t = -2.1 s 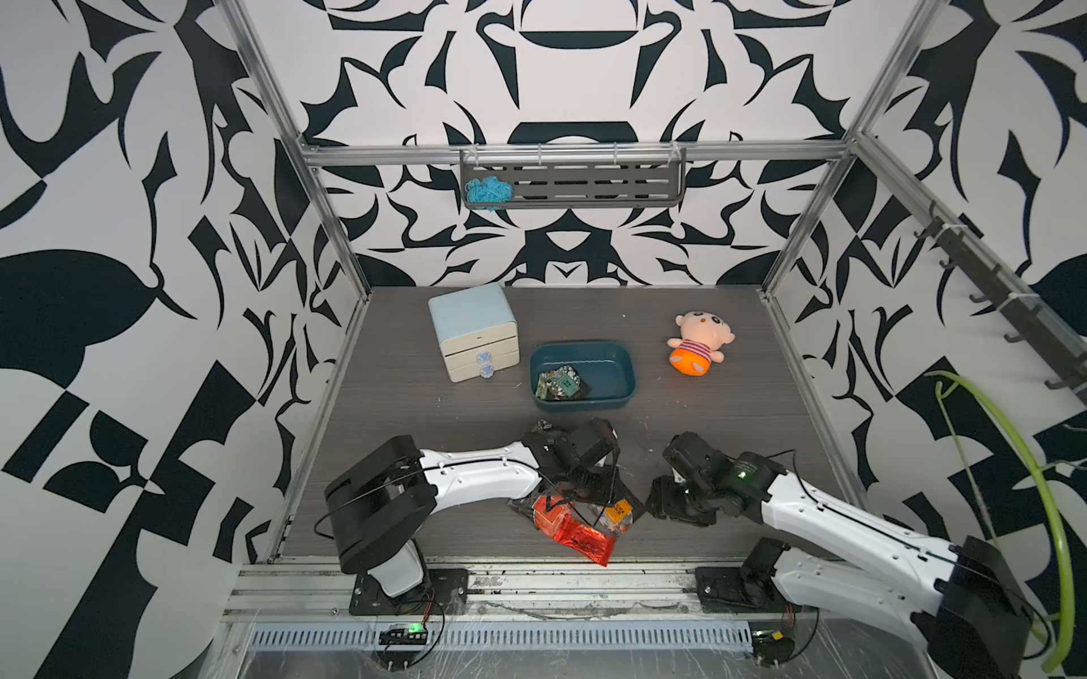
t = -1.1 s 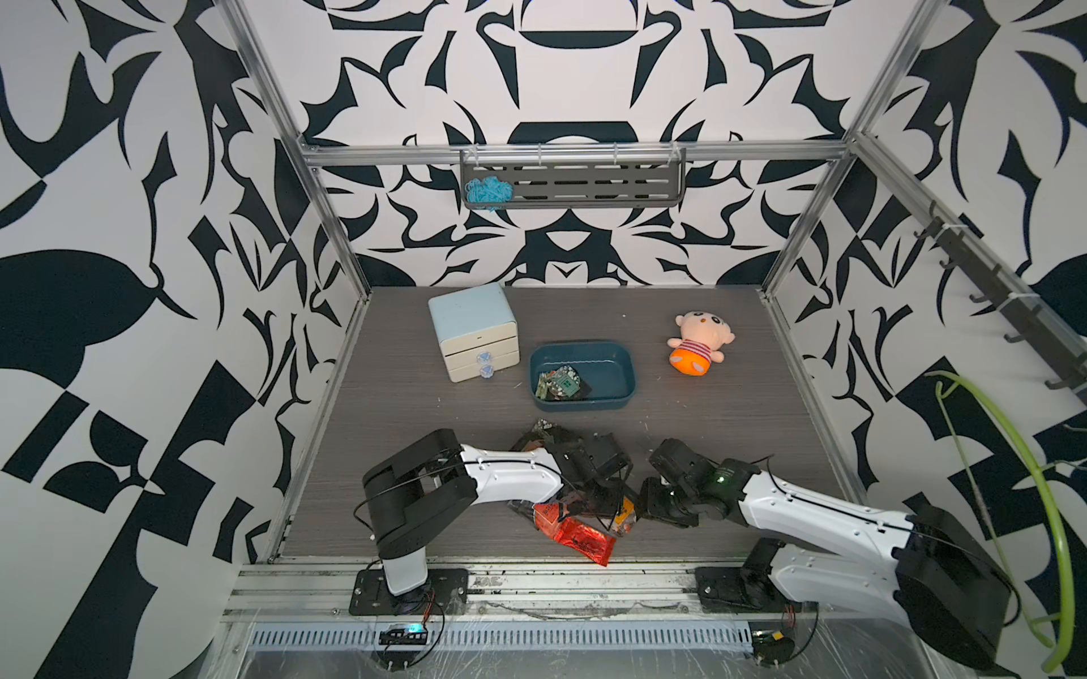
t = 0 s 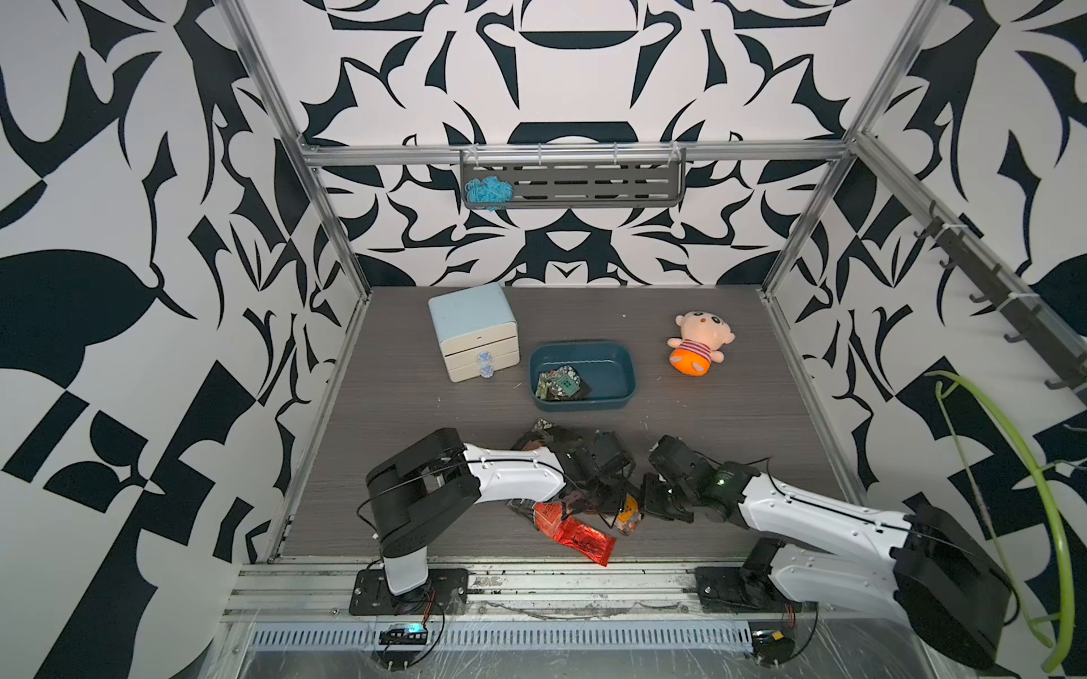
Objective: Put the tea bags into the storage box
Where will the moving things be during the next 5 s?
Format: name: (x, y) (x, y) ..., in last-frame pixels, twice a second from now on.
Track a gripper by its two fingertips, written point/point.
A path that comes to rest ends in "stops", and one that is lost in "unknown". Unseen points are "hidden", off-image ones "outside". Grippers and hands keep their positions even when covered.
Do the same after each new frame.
black tea bag with orange label: (627, 509) (652, 449) (619, 385) (577, 375) (567, 371) (568, 377) (580, 389) stops
robot's left gripper: (612, 506)/(623, 507) (586, 444)/(604, 443) (504, 439)/(525, 431) (497, 441)/(518, 433) (495, 447)/(517, 439) (492, 452)/(513, 442) (490, 452)/(512, 440) (504, 440)/(529, 430) (498, 455)/(514, 448) (510, 472)/(525, 466) (516, 468)/(530, 462)
robot's right gripper: (637, 503)/(637, 503) (658, 444)/(658, 444) (620, 373)/(620, 373) (571, 372)/(571, 372) (565, 357)/(565, 357) (576, 365)/(578, 366) (598, 363)/(616, 367) (606, 372)/(631, 377) (557, 437)/(577, 434) (555, 460)/(570, 460) (546, 453)/(558, 455)

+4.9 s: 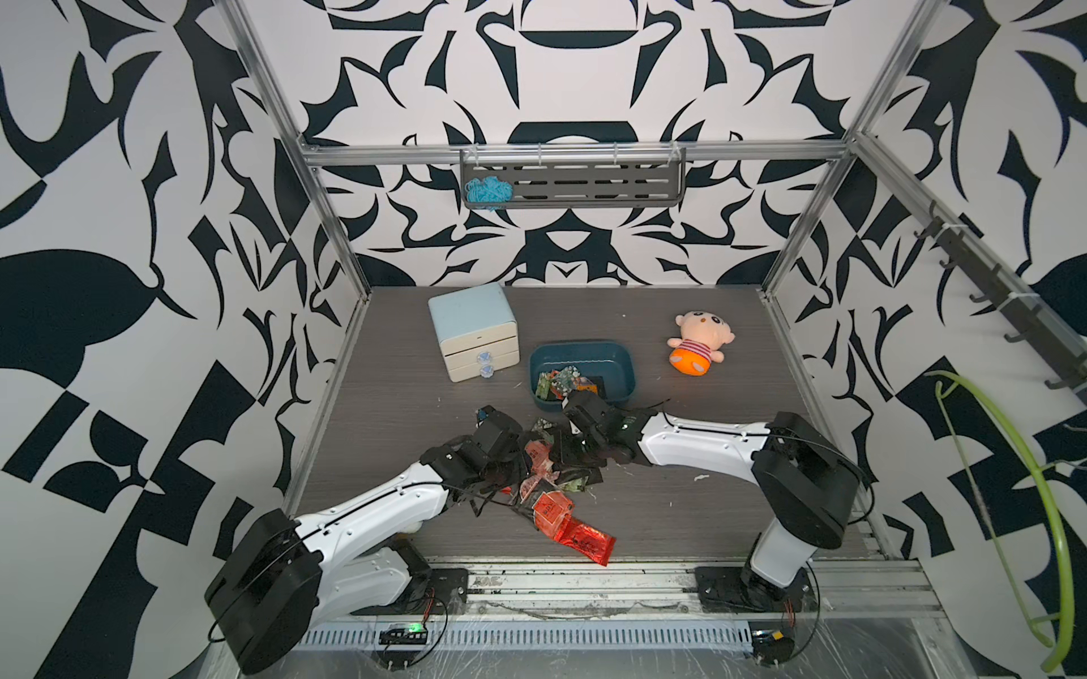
black tea bag with pink label: (538, 458) (538, 457) (539, 455) (540, 453) (540, 450) (541, 444) (562, 412) (596, 363) (592, 373) (591, 381) (594, 384)
robot's left gripper: (516, 468)/(531, 462) (516, 469)/(531, 463) (516, 469)/(530, 463) (517, 466)/(531, 461) (522, 461)/(535, 456) (522, 459)/(535, 455) (510, 433)/(527, 429) (492, 426)/(511, 420) (495, 434)/(514, 427) (499, 436)/(518, 430) (517, 459)/(533, 455)
robot's right gripper: (547, 455)/(559, 457) (542, 449)/(553, 451) (546, 448)/(560, 451) (546, 445)/(554, 447) (545, 442)/(551, 444) (544, 443)/(544, 443) (557, 415)/(557, 415) (603, 360)/(603, 360) (591, 367)/(591, 367) (607, 361)/(622, 365) (588, 443)/(607, 441)

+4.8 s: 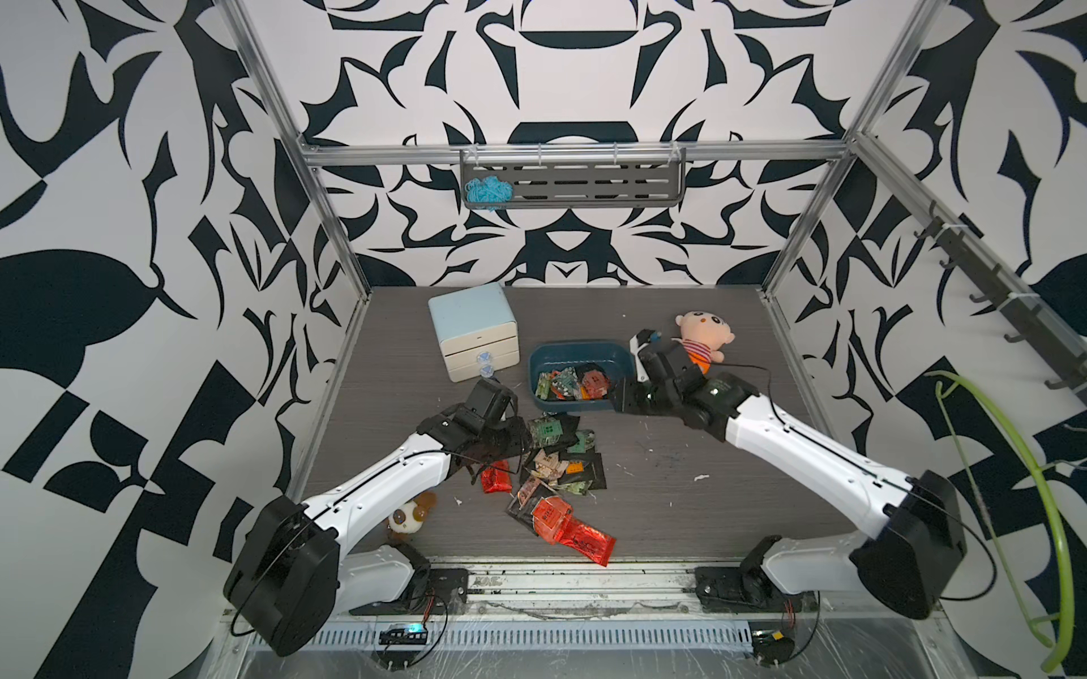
small red tea bag: (552, 518) (552, 518) (551, 519) (550, 519) (550, 519) (549, 517) (549, 515) (548, 511) (540, 477) (550, 419) (584, 356)
robot's left gripper: (513, 444)/(531, 439) (516, 488)/(533, 485) (516, 507)/(531, 504) (518, 508)/(531, 505) (516, 513)/(529, 511) (519, 513)/(531, 511) (526, 513)/(532, 512) (531, 504)/(532, 504) (524, 476)/(525, 476) (539, 410)/(541, 410) (581, 340)/(582, 340)
robot's right gripper: (606, 393)/(624, 394) (571, 487)/(587, 483) (557, 503)/(568, 500) (556, 503)/(565, 500) (554, 502)/(563, 499) (550, 500)/(558, 498) (550, 499)/(557, 497) (550, 492)/(558, 490) (575, 464)/(586, 462) (630, 455)/(645, 456) (650, 465)/(665, 468)

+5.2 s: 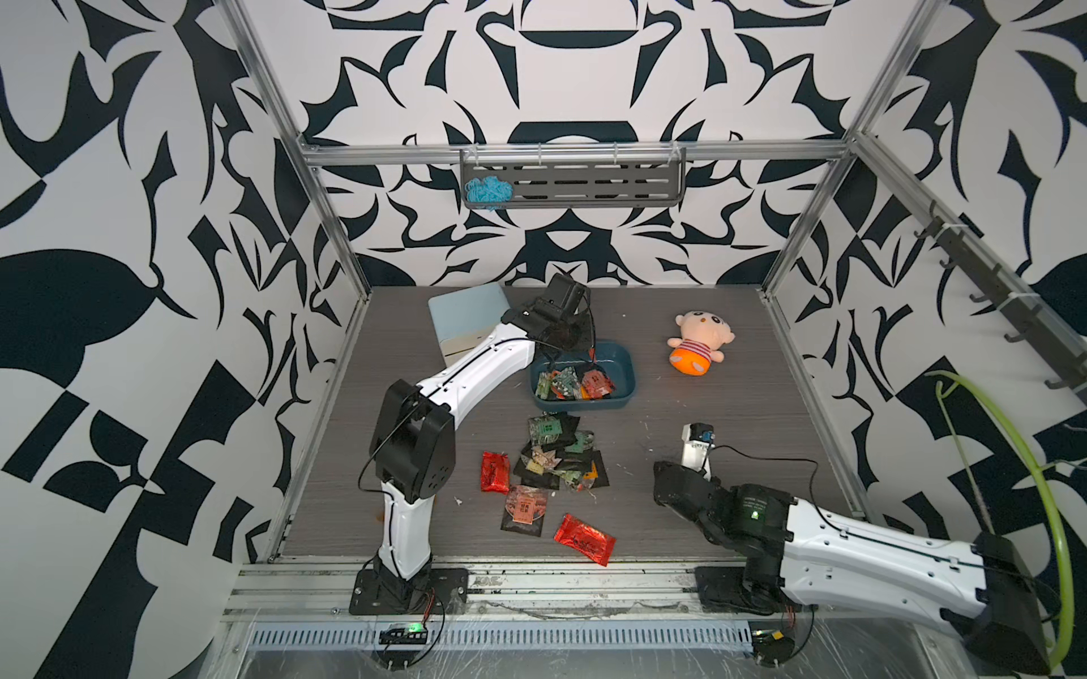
small red tea bag: (593, 345) (597, 365) (592, 374) stops
long red tea packet: (584, 540) (584, 540) (584, 540) (584, 540) (585, 541) (586, 543) (590, 546) (593, 526) (599, 422) (602, 381) (607, 382)
robot's left gripper: (585, 336)/(586, 336) (591, 352)/(592, 351) (575, 365)/(578, 364) (535, 368)/(554, 363) (495, 417)/(517, 411) (481, 438)/(503, 430) (479, 443)/(501, 435) (477, 445)/(499, 437) (472, 447)/(494, 439) (467, 458)/(489, 448) (467, 463)/(488, 453)
robot's right gripper: (652, 468)/(669, 472) (655, 472)/(676, 478) (643, 486)/(665, 490) (610, 512)/(634, 509) (573, 546)/(599, 528) (564, 550)/(592, 528) (572, 544)/(588, 532) (578, 518)/(589, 510) (598, 373)/(610, 372) (590, 370)/(601, 368) (593, 373)/(611, 369)

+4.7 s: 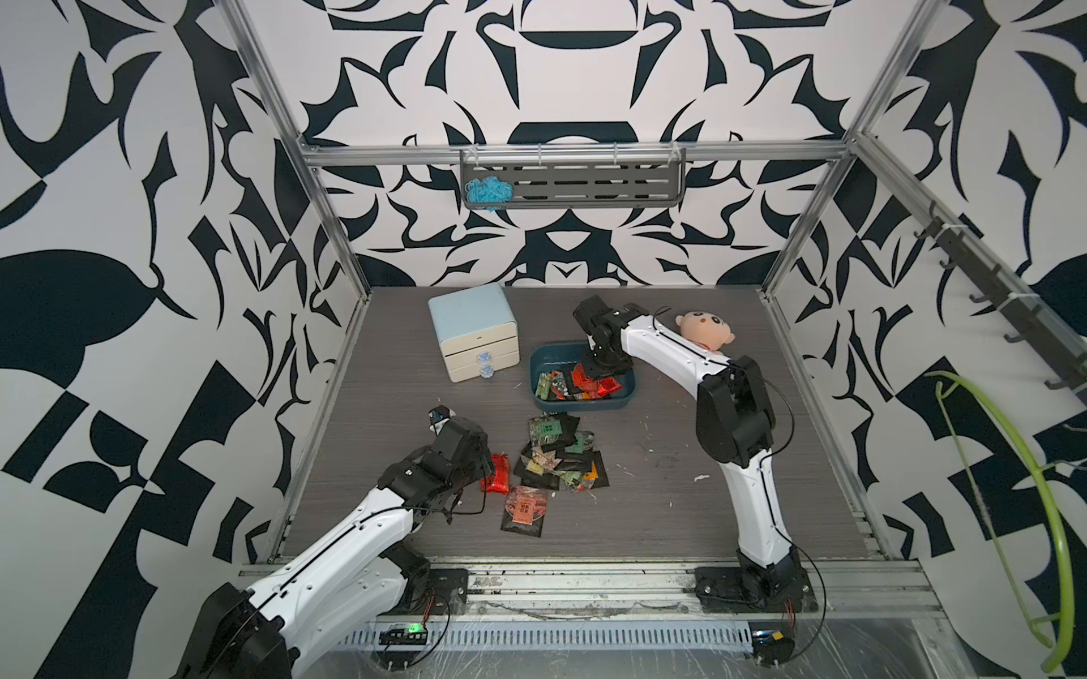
robot's left gripper: (467, 462)/(488, 452) (467, 461)/(489, 451) (477, 439)/(498, 428) (489, 434)/(508, 421) (494, 432)/(512, 418) (512, 431)/(525, 419) (523, 432)/(532, 424) (528, 435)/(535, 428) (533, 433)/(537, 430) (539, 431)/(539, 430) (523, 431)/(523, 431)
robot's right gripper: (590, 370)/(603, 367) (591, 368)/(616, 363) (602, 347)/(631, 343) (587, 418)/(612, 416) (573, 437)/(590, 437) (563, 429)/(573, 429) (561, 433)/(569, 434) (560, 433)/(567, 433) (560, 433)/(567, 433) (560, 433)/(567, 433) (572, 415)/(590, 416)

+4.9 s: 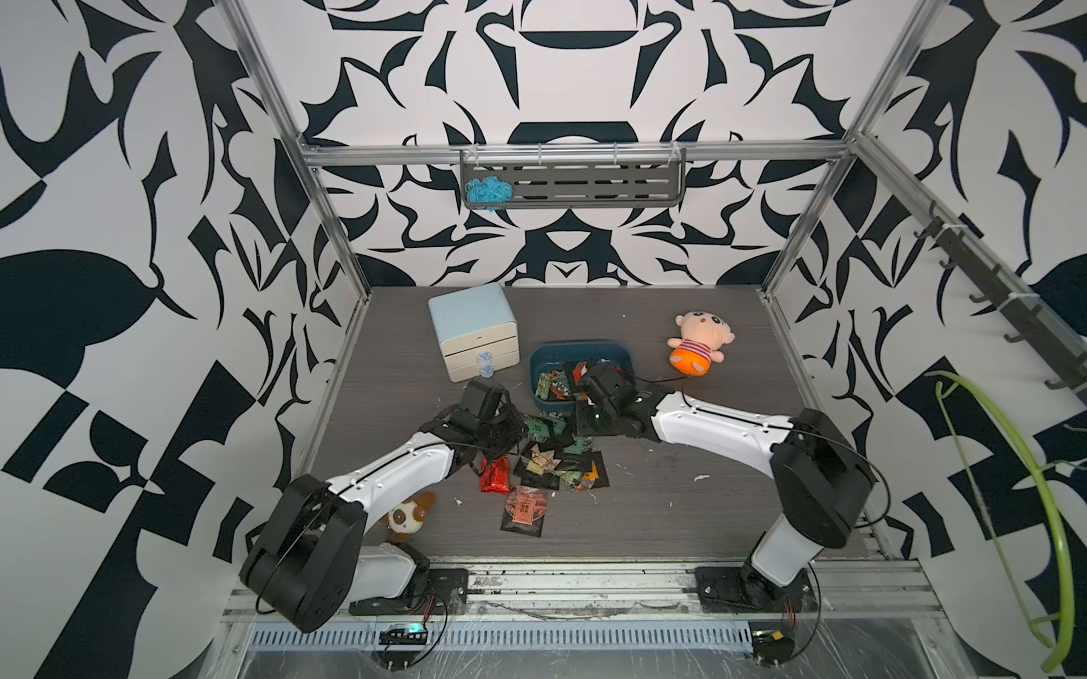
black tea bag with green label: (538, 429) (540, 394) (569, 373) (588, 372) stops
black tea bag with green label: (579, 443) (579, 443) (579, 443) (579, 443) (579, 443) (579, 443) (579, 443) (579, 443) (579, 443) (581, 443) (608, 441)
robot's left gripper: (526, 430)/(526, 429) (518, 403)/(519, 403) (566, 364)/(567, 364) (585, 370)/(585, 369) (579, 373)/(588, 369) (559, 359)/(578, 353) (531, 438)/(546, 432) (541, 441)/(552, 437) (540, 448)/(550, 444) (537, 447)/(547, 444) (530, 439)/(541, 436)
robot's right gripper: (568, 418)/(585, 419) (617, 410)/(636, 414) (641, 422)/(662, 429) (653, 434)/(674, 441) (654, 441)/(675, 448) (637, 435)/(657, 442) (597, 446)/(614, 453) (585, 440)/(598, 447) (580, 437)/(588, 441) (592, 437)/(592, 437) (620, 428)/(620, 428)

